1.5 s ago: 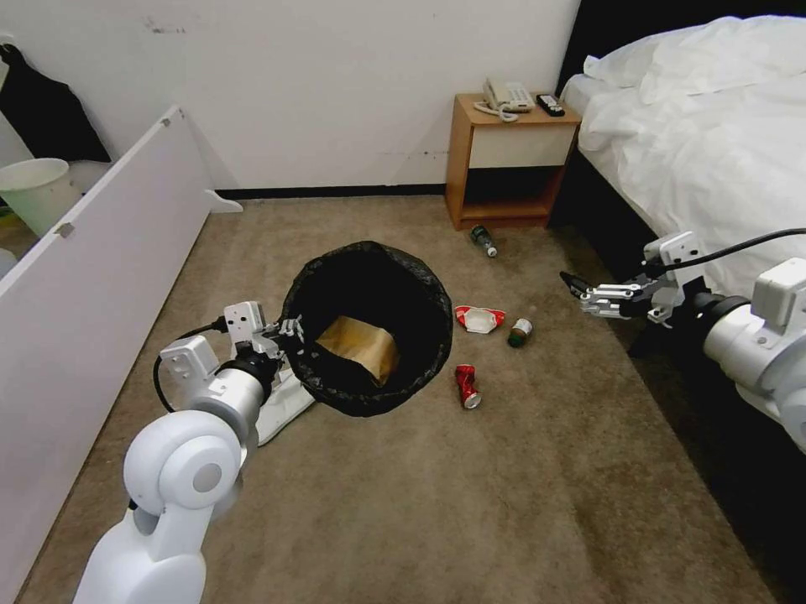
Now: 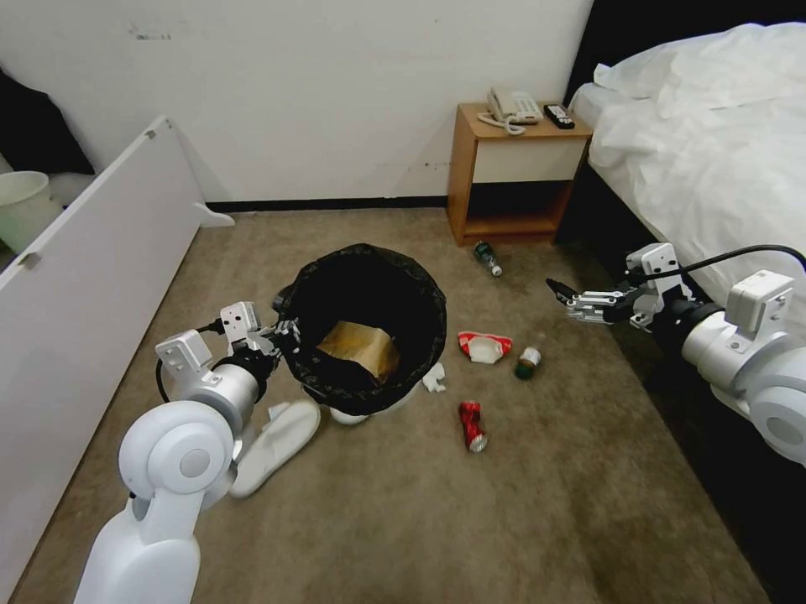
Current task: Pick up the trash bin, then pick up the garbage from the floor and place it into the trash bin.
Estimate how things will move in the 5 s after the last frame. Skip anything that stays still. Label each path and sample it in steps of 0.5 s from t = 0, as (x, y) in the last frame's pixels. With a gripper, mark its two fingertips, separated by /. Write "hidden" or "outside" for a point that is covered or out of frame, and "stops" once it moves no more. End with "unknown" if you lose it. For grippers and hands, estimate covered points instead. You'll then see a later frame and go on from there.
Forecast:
trash bin with black liner: (363, 330) (362, 330) (361, 330) (359, 330) (355, 334) (351, 338) (347, 341) stops
crushed red soda can: (472, 427) (477, 452) (481, 478) (485, 498) stops
white slipper: (275, 448) (268, 476) (262, 505) (257, 527) stops
robot's left gripper: (296, 315)/(299, 314) (296, 314)/(299, 313) (298, 314)/(300, 313) (291, 316)/(294, 315) (286, 320)/(289, 319) (283, 326)/(285, 325) (280, 328)/(283, 326) stops
robot's right gripper: (610, 251)/(551, 279) (608, 247)/(549, 276) (607, 245)/(548, 276) (591, 279)/(535, 305) (538, 371)/(490, 392) (515, 434)/(468, 448) (513, 463)/(467, 470) (514, 462)/(470, 468) (514, 465)/(470, 471) (507, 475)/(464, 481) (495, 481)/(464, 487)

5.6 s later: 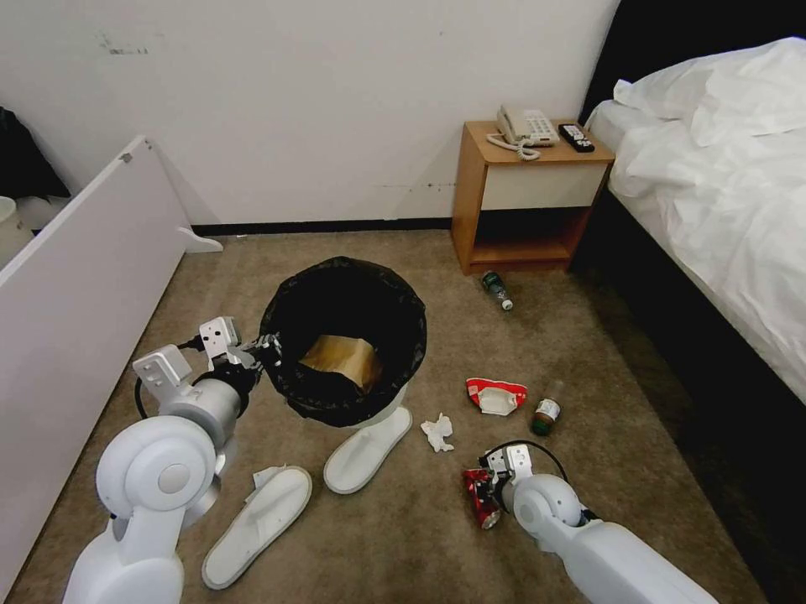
trash bin with black liner: (344, 342) (344, 343) (345, 347) (354, 356) (362, 365) (375, 376) (407, 391) (433, 397) (437, 394) (434, 391) (419, 384)
crushed red soda can: (481, 498) (486, 484) (496, 414) (485, 366) (475, 318) (463, 283) (450, 301) (446, 319) (447, 344) (418, 375) (397, 376)
robot's left gripper: (277, 330)/(279, 329) (277, 331)/(279, 330) (278, 334)/(281, 333) (285, 339)/(287, 338) (291, 345)/(294, 344) (309, 353)/(311, 352) (342, 364)/(344, 363) (374, 363)/(376, 363) (379, 360)/(381, 360) (373, 361)/(376, 360) (360, 360)/(363, 359)
robot's right gripper: (485, 481)/(476, 482) (490, 466)/(481, 467) (499, 400)/(489, 401) (502, 308)/(492, 310) (494, 264)/(484, 269) (472, 265)/(462, 273) (452, 279)/(444, 290) (455, 298)/(448, 309) (458, 321)/(448, 337) (473, 300)/(444, 343) (500, 239)/(459, 291)

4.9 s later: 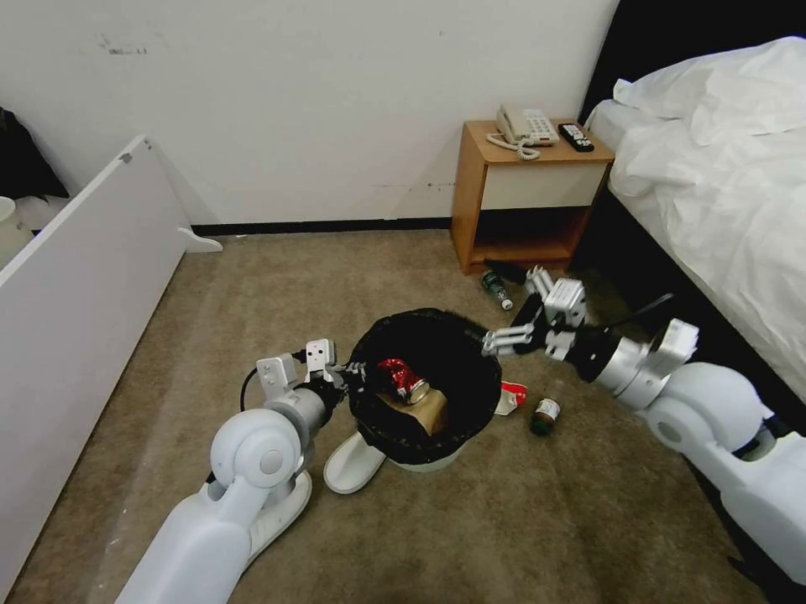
trash bin with black liner: (424, 389) (398, 366) (371, 342) (368, 338) (365, 333) (361, 328) stops
crushed red soda can: (402, 380) (377, 360) (348, 338) (345, 335) (342, 331) (339, 327) stops
white slipper: (257, 527) (257, 527) (257, 527) (259, 526) (262, 524) (264, 522) (272, 517) (288, 506) (288, 506) (301, 500) (338, 485)
robot's left gripper: (366, 361)/(368, 360) (336, 343)/(338, 342) (307, 324)/(310, 323) (299, 322)/(302, 321) (294, 316)/(297, 315) stops
robot's right gripper: (487, 268)/(450, 320) (560, 186)/(505, 227) (609, 249)/(547, 258) (606, 276)/(545, 282) (603, 273)/(543, 280) (602, 272)/(542, 279) (600, 271)/(540, 277) (596, 271)/(537, 277) stops

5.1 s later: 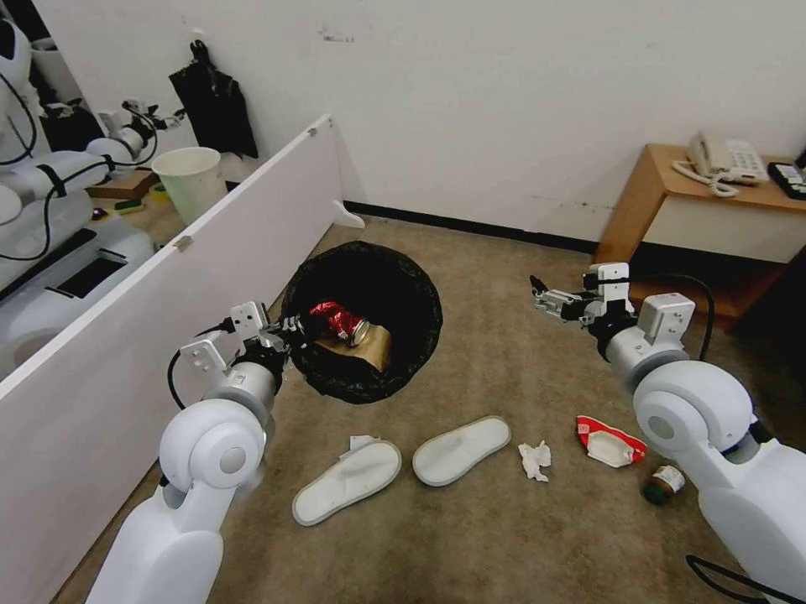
trash bin with black liner: (361, 322) (361, 321) (361, 320) (363, 322) (350, 323) (345, 316) (345, 316) (348, 319) (351, 320) (352, 323) (354, 326)
robot's left gripper: (296, 311)/(298, 310) (295, 310)/(298, 309) (295, 308)/(297, 307) (293, 310)/(296, 309) (282, 309)/(285, 308) (273, 300)/(276, 299) (275, 301)/(277, 300) (282, 304)/(285, 303) stops
robot's right gripper: (592, 270)/(533, 276) (592, 271)/(533, 278) (568, 284)/(513, 295) (517, 333)/(472, 351) (456, 357)/(419, 384) (424, 390)/(391, 423) (400, 405)/(376, 446) (381, 427)/(373, 476) (387, 448)/(387, 497) (387, 431)/(383, 477) (384, 422)/(377, 467)

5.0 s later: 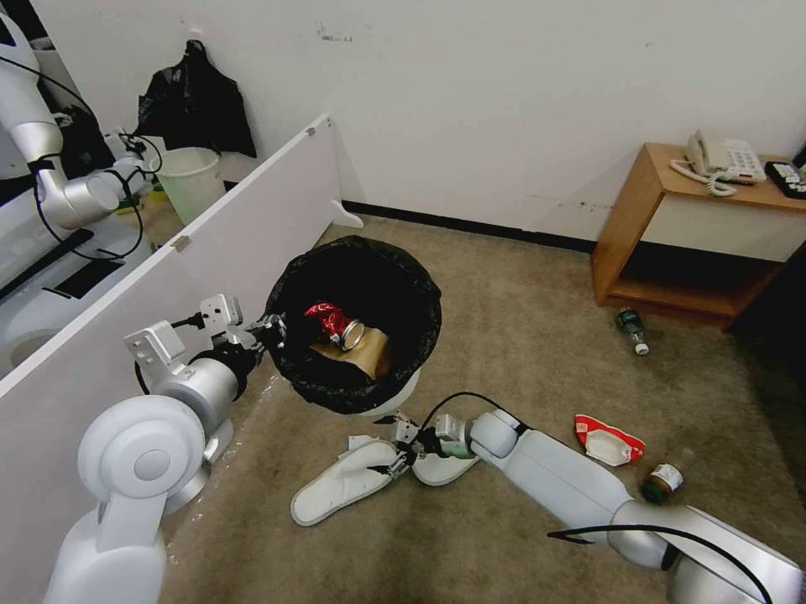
white slipper: (346, 482) (346, 482) (347, 479) (347, 472) (347, 466) (360, 449) (382, 423) (404, 397) (466, 386) (542, 366) (573, 301)
robot's right gripper: (384, 422)/(377, 467) (368, 428)/(362, 472) (369, 434)/(363, 478) (372, 438)/(366, 476) (369, 452)/(366, 466) (369, 456)/(369, 457) (372, 441)/(372, 441) (423, 398)/(423, 398) (484, 386)/(484, 386) (560, 370)/(560, 370) (604, 306)/(604, 306)

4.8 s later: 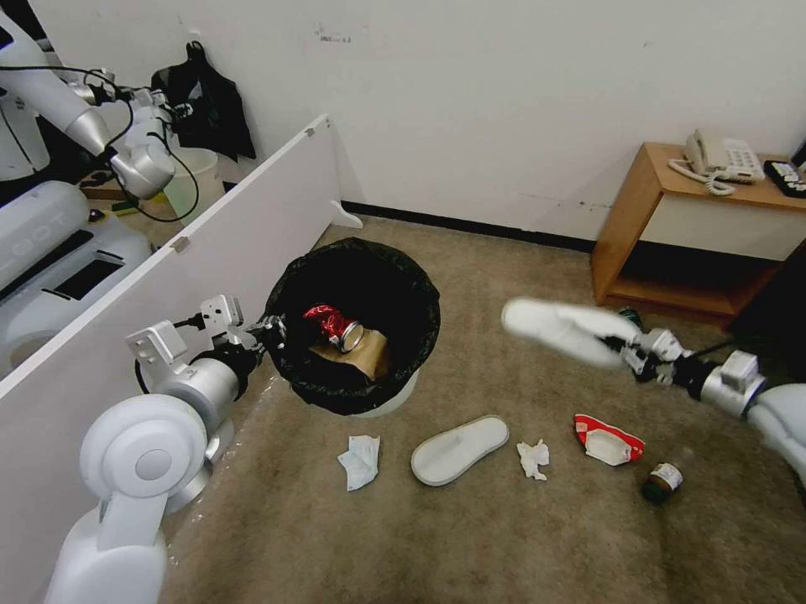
trash bin with black liner: (353, 327) (351, 333) (396, 355) (447, 374) (489, 363) (497, 340) (480, 335) (476, 334) (467, 334) (455, 335) (443, 336)
crushed red soda can: (332, 327) (332, 331) (374, 350) (422, 366) (466, 353) (477, 331) (458, 329) (454, 329) hidden hidden hidden
white slipper: (572, 332) (574, 238) (517, 215) (460, 201) (427, 220) (419, 243) (436, 243) (443, 242) (434, 264) (421, 291) (409, 319)
robot's left gripper: (284, 312)/(286, 311) (285, 316)/(287, 315) (320, 330)/(322, 329) (380, 347)/(383, 347) (429, 331)/(431, 330) (432, 313)/(434, 312) (413, 313)/(415, 312) (409, 313)/(412, 312) (409, 311)/(411, 310) (409, 309)/(411, 308) (387, 318)/(389, 317)
robot's right gripper: (601, 328)/(601, 328) (608, 246)/(608, 246) (568, 206)/(567, 206) (509, 230)/(508, 230) (480, 248)/(480, 248) (472, 268)/(472, 268) (488, 265)/(488, 265) (494, 262)/(494, 262) (493, 258)/(484, 271) (505, 245)/(478, 284) (561, 165)/(515, 210)

